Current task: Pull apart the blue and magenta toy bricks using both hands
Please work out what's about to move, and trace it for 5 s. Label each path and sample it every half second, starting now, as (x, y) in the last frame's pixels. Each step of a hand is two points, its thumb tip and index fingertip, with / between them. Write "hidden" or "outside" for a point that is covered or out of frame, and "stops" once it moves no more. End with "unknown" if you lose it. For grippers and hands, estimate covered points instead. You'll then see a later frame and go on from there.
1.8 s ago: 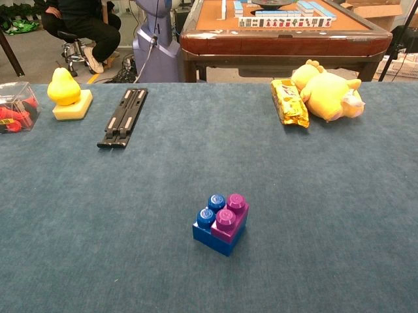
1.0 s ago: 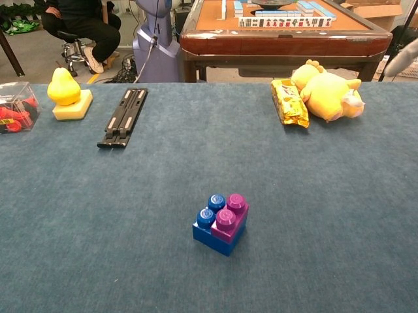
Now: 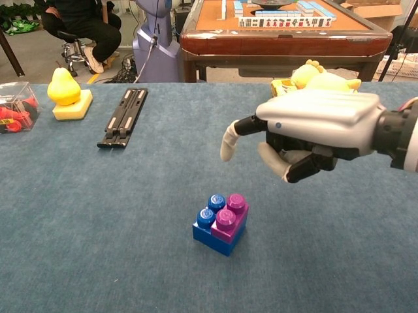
blue toy brick: (218, 227) (218, 227) (218, 227) (218, 227) (222, 227) (233, 228) (249, 233) (256, 236) stops
magenta toy brick: (231, 218) (231, 218) (231, 218) (231, 218) (238, 222) (256, 234) (270, 247) (274, 251) stops
right robot hand: (262, 146)/(225, 158) (237, 176)/(204, 187) (237, 188)/(206, 199) (241, 197)/(211, 209) (255, 206)/(224, 217) (285, 211)/(251, 221) (319, 204)/(280, 205) (332, 239)/(284, 178) (308, 263)/(263, 162) (277, 265)/(237, 166) (266, 269)/(225, 174)

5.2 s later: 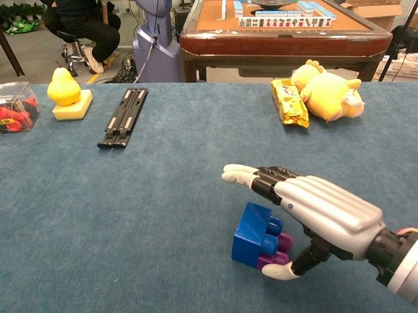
blue toy brick: (256, 236) (256, 236) (257, 232) (257, 228) (257, 228) (257, 228) (257, 228) (257, 228) (257, 228) (258, 227) (261, 207)
magenta toy brick: (274, 251) (275, 249) (276, 243) (276, 231) (276, 231) (276, 231) (276, 231) (276, 231) (276, 231) (278, 230) (282, 211)
right robot hand: (265, 270)/(224, 176) (266, 269)/(227, 178) (272, 261)/(236, 174) (283, 246)/(248, 163) (320, 231)/(281, 145) (308, 241)/(278, 186) (291, 246)/(265, 194) (282, 248)/(259, 197) (275, 251)/(257, 202) (274, 252)/(259, 202) (276, 232)/(264, 181)

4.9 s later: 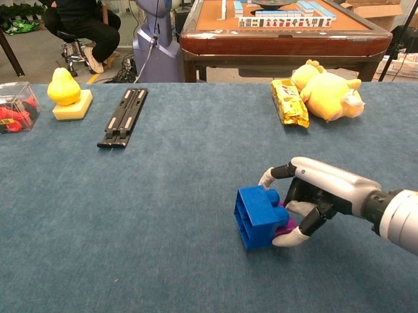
blue toy brick: (259, 217) (267, 169) (262, 125) (242, 97) (223, 82) (209, 76) (208, 70) (206, 65) (201, 61) stops
magenta toy brick: (280, 220) (287, 176) (283, 134) (262, 106) (243, 92) (229, 87) (227, 83) (223, 78) (218, 76) stops
left robot hand: outside outside (56, 99)/(79, 31) (93, 89)/(116, 22) (137, 81)/(162, 16) (157, 91)/(182, 30) (168, 92)/(192, 32) (182, 95)/(204, 29) (195, 86)/(212, 28) (193, 83)/(203, 32) (197, 77)/(203, 30)
right robot hand: (275, 241)/(262, 190) (281, 196)/(271, 144) (276, 154)/(268, 98) (256, 127)/(248, 68) (235, 114)/(229, 54) (220, 109)/(218, 48) (218, 104)/(218, 44) (214, 98)/(217, 40) (208, 96)/(213, 38) (207, 96)/(210, 38) (205, 97)/(212, 41)

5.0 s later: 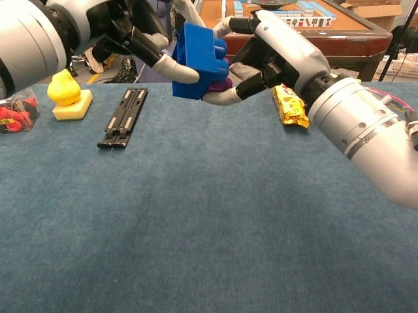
blue toy brick: (199, 62) (197, 61) (180, 64) (176, 97) (175, 126) (178, 154) (181, 198) (166, 234) (158, 230) stops
magenta toy brick: (217, 77) (219, 80) (231, 82) (244, 107) (258, 131) (259, 157) (246, 181) stops
left robot hand: (197, 77)/(203, 30) (195, 71)/(201, 25) (180, 75)/(186, 29) (174, 109)/(185, 64) (172, 139)/(187, 95) (172, 162)/(191, 116) (168, 167)/(191, 115) (137, 149)/(159, 91) (37, 126)/(61, 61) outside outside
right robot hand: (205, 97)/(212, 41) (208, 98)/(214, 43) (224, 104)/(221, 58) (239, 128)/(231, 86) (256, 151)/(244, 113) (267, 161)/(249, 114) (274, 154)/(253, 93) (307, 144)/(283, 82) (394, 139)/(360, 79) outside outside

